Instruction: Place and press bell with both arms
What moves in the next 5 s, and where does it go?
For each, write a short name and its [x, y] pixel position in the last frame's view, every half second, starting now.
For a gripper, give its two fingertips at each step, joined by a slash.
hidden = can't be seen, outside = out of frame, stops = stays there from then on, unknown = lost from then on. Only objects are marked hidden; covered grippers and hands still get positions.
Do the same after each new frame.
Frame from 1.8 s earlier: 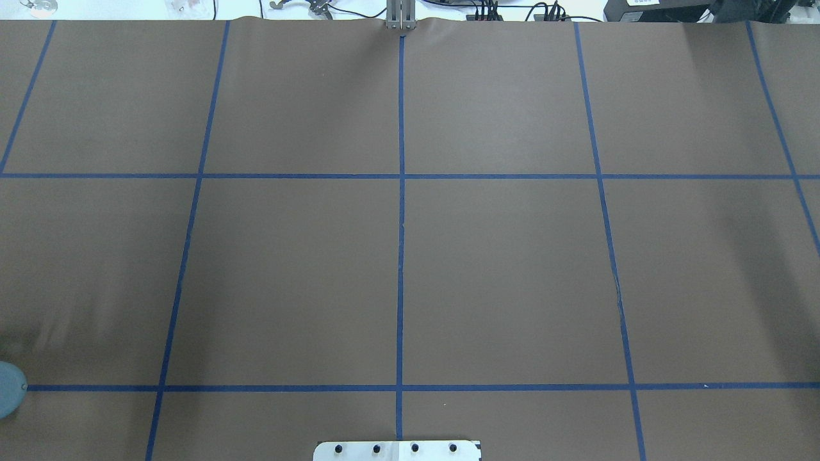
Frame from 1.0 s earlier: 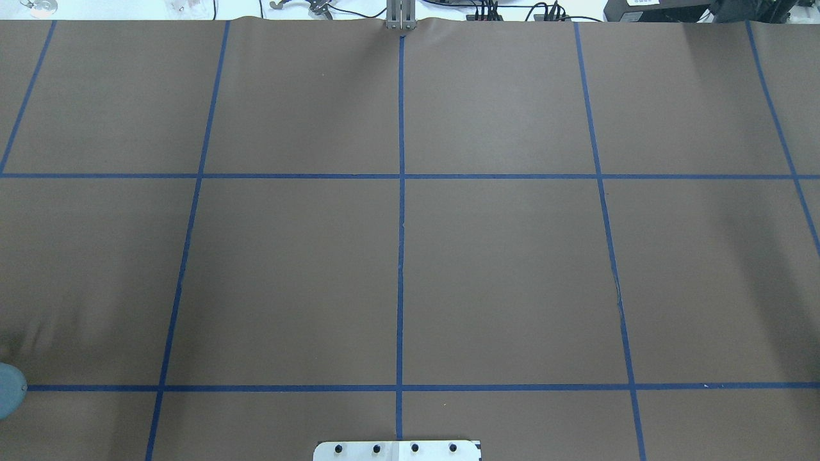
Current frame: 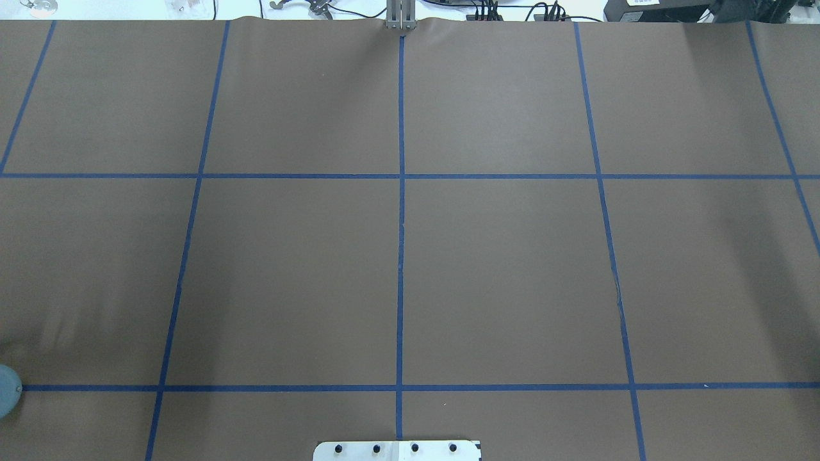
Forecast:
light blue bell: hidden hidden hidden hidden [201, 142] [310, 164] [365, 180] [396, 194] [408, 204] stops
robot's left gripper: outside outside outside [56, 181]/[95, 162] [181, 142]/[220, 132] [295, 157]/[330, 157] [363, 165]/[395, 168] [385, 180]/[416, 186] [394, 187]/[425, 193] [396, 187]/[429, 194] [389, 162]/[435, 169]

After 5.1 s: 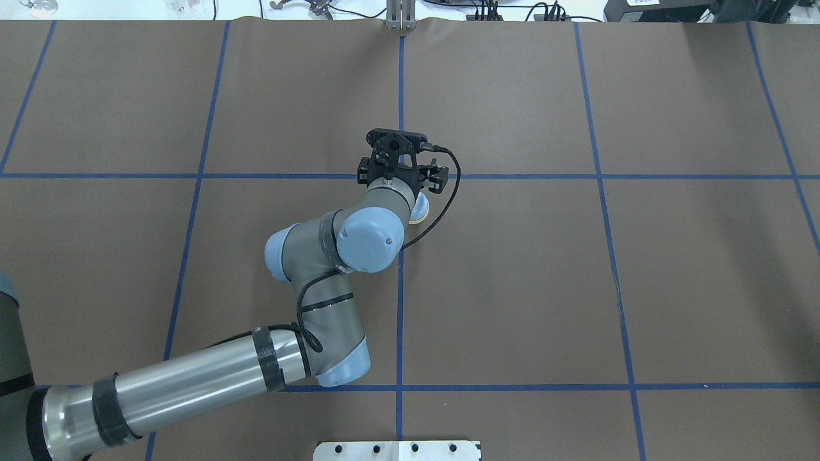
robot's left gripper: [386, 155]/[431, 161] [328, 112]/[373, 117] [167, 130]/[214, 139] [39, 147]/[89, 161] outside/[16, 184] outside/[11, 186] outside/[10, 186] outside/[10, 187] outside/[10, 187] outside/[11, 186] outside/[1, 188]
robot's right gripper: outside outside [676, 127]/[727, 122] [540, 152]/[590, 156] [465, 166]/[472, 167] [422, 182]/[422, 182] [413, 193]/[413, 193] [413, 196]/[413, 196] [415, 201]/[415, 201] [410, 191]/[410, 191] [430, 159]/[454, 162]

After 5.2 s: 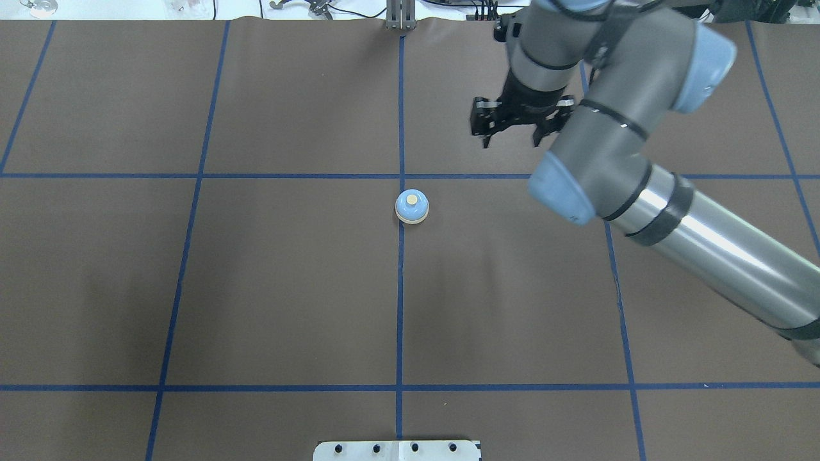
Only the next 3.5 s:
robot's right gripper: [480, 146]/[523, 146] [655, 129]/[711, 117] [817, 149]/outside outside outside outside stops

